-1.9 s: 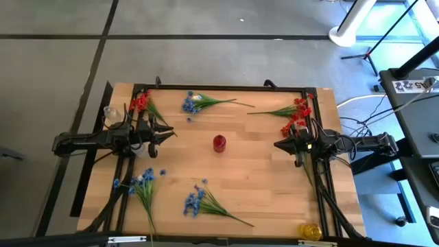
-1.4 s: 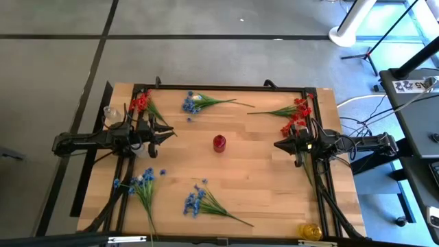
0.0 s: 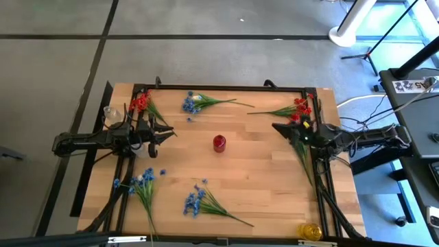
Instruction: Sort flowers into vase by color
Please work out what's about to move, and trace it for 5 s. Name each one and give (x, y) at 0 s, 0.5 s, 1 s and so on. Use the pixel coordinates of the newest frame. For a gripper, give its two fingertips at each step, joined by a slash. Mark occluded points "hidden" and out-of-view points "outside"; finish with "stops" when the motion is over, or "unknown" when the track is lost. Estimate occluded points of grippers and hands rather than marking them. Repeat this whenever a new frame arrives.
red flower bunch: (298, 143) (298, 143) (298, 143) (289, 142) (259, 116) (229, 108) (221, 111) (218, 116) (215, 120) (215, 122) (213, 123)
robot's left gripper: (174, 129)/(174, 134) (174, 129)/(174, 133) (170, 128)/(169, 130) (162, 125)/(160, 126) (165, 120)/(165, 121) (158, 106)/(158, 106) (171, 108)/(171, 108) (171, 111)/(171, 111) (171, 108)/(171, 108) (170, 110)/(170, 110) (175, 119)/(175, 119)
robot's right gripper: (270, 123)/(271, 123) (280, 131)/(284, 130) (288, 137)/(296, 134) (286, 139)/(289, 139) (254, 108)/(254, 108) (220, 105)/(221, 104) (209, 114)/(210, 114) (210, 114)/(210, 113) (210, 126)/(213, 121) (230, 116)/(241, 106) (264, 97)/(276, 102)

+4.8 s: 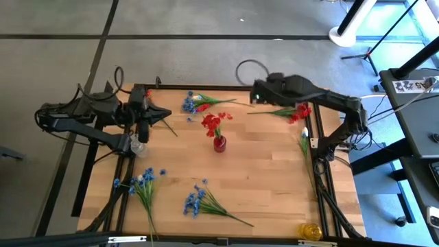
red flower bunch: (286, 110) (286, 110) (287, 110) (284, 107) (272, 105) (257, 110) (242, 115) (230, 119) (224, 121) (226, 123) (230, 126)
robot's left gripper: (172, 114)/(172, 114) (179, 126)/(179, 126) (179, 120)/(179, 120) (176, 119)/(176, 119) (175, 124)/(175, 124) (177, 128)/(177, 128) (177, 119)/(177, 119) (175, 106)/(175, 106) (173, 106)/(173, 106) (159, 113)/(162, 114) (159, 119)/(163, 119)
robot's right gripper: (263, 94)/(277, 95) (274, 105)/(281, 113) (279, 106)/(284, 115) (280, 110)/(282, 112) (262, 107)/(262, 107) (239, 112)/(240, 111) (225, 118)/(225, 118) (220, 119)/(220, 119) (217, 121)/(217, 120) (216, 127)/(218, 120) (228, 133)/(232, 122)

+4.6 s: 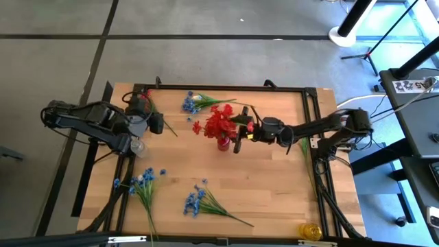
red flower bunch: (227, 123) (230, 126) (233, 129) stops
red flower bunch: (150, 110) (150, 110) (150, 110) (150, 110) (151, 110) (155, 107) (157, 106) (162, 101) (167, 101) (169, 113) (193, 143)
robot's left gripper: (159, 114)/(162, 115) (160, 119)/(164, 119) (157, 116)/(162, 115) (155, 120)/(160, 118) (151, 117)/(155, 115) (156, 115)/(160, 112) (158, 111)/(161, 108) (163, 107)/(165, 106) (178, 92)/(178, 92) (175, 126)/(175, 126) (187, 175)/(187, 175)
robot's right gripper: (217, 127)/(220, 119) (228, 133)/(232, 123) (234, 135)/(240, 123) (251, 134)/(259, 117) (257, 132)/(266, 117) (258, 136)/(268, 121) (258, 131)/(268, 115) (257, 132)/(268, 117) (261, 123)/(273, 108) (265, 114)/(275, 97) (259, 100)/(268, 80)

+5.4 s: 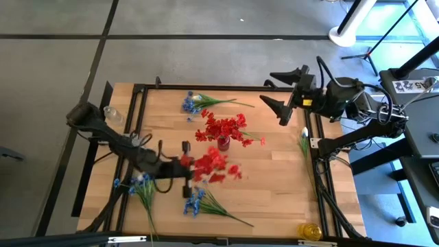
red flower bunch: (211, 167) (220, 142) (227, 121) (227, 121) (226, 125) (224, 133) (222, 139) stops
robot's left gripper: (214, 165)/(214, 166) (230, 136)/(230, 137) (230, 124)/(231, 125) (231, 126)/(231, 126) (231, 128)/(231, 128) (226, 129)/(226, 130) (225, 141)/(227, 144) (217, 148)/(219, 156) (194, 153)/(195, 161) (182, 152)/(181, 159) (178, 147)/(176, 153)
robot's right gripper: (259, 95)/(269, 75) (257, 106)/(263, 84) (257, 115)/(260, 91) (257, 116)/(260, 92) (257, 115)/(260, 91) (257, 116)/(260, 92) (256, 122)/(260, 100) (259, 125)/(267, 108) (280, 129)/(297, 121) (292, 137)/(306, 135) (300, 137)/(309, 135)

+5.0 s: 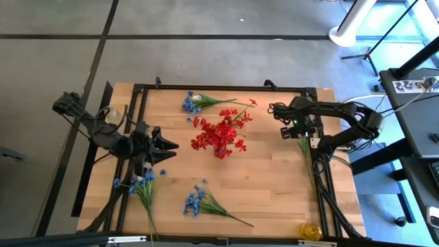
white tulip: (307, 156) (304, 156) (300, 156) (276, 156) (270, 159) (299, 217) (329, 231) (329, 201) (329, 206) stops
robot's left gripper: (178, 147)/(176, 153) (180, 139)/(178, 146) (179, 131)/(179, 137) (180, 127)/(180, 133) (181, 132)/(181, 137) (187, 152)/(183, 159) (185, 155)/(181, 162) (190, 158)/(187, 164) (192, 158)/(189, 164) stops
robot's right gripper: (300, 137)/(309, 135) (303, 137)/(311, 134) (293, 142)/(298, 140) (277, 138)/(279, 138) (273, 135)/(274, 134) (293, 205)/(291, 203) (324, 222)/(322, 220) (327, 195)/(325, 192) (327, 200)/(326, 197) (325, 197)/(324, 194) (323, 197)/(322, 194)

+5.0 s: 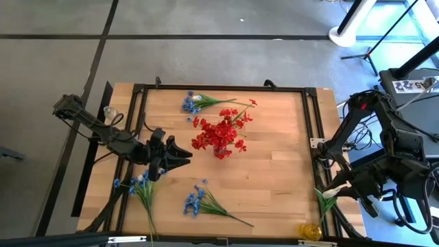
white tulip: (327, 204) (326, 204) (325, 207) (325, 216) (329, 216) stops
blue flower bunch: (143, 193) (143, 193) (143, 193) (143, 193) (143, 193) (143, 193) (143, 193) (146, 193) (162, 189) (186, 183) (187, 183)
white tulip: (146, 206) (146, 206) (146, 206) (146, 206) (146, 206) (146, 206) (146, 206) (149, 205) (158, 203) (171, 200) (170, 198)
robot's left gripper: (192, 156)/(190, 162) (192, 156)/(190, 162) (193, 156)/(191, 161) (196, 161)/(194, 166) (194, 174)/(192, 177) (168, 204)/(170, 204) (138, 205)/(144, 205) (132, 192)/(138, 192) (179, 181)/(182, 181) (172, 190)/(176, 191) (172, 185)/(177, 185)
robot's right gripper: (323, 197)/(322, 194) (322, 197)/(321, 195) (320, 199)/(319, 196) (324, 212)/(321, 207) (343, 220)/(333, 203) (349, 214)/(342, 198) (337, 201)/(332, 186) (335, 196)/(331, 181) (336, 193)/(332, 178) (332, 188)/(330, 174) (332, 187)/(330, 173)

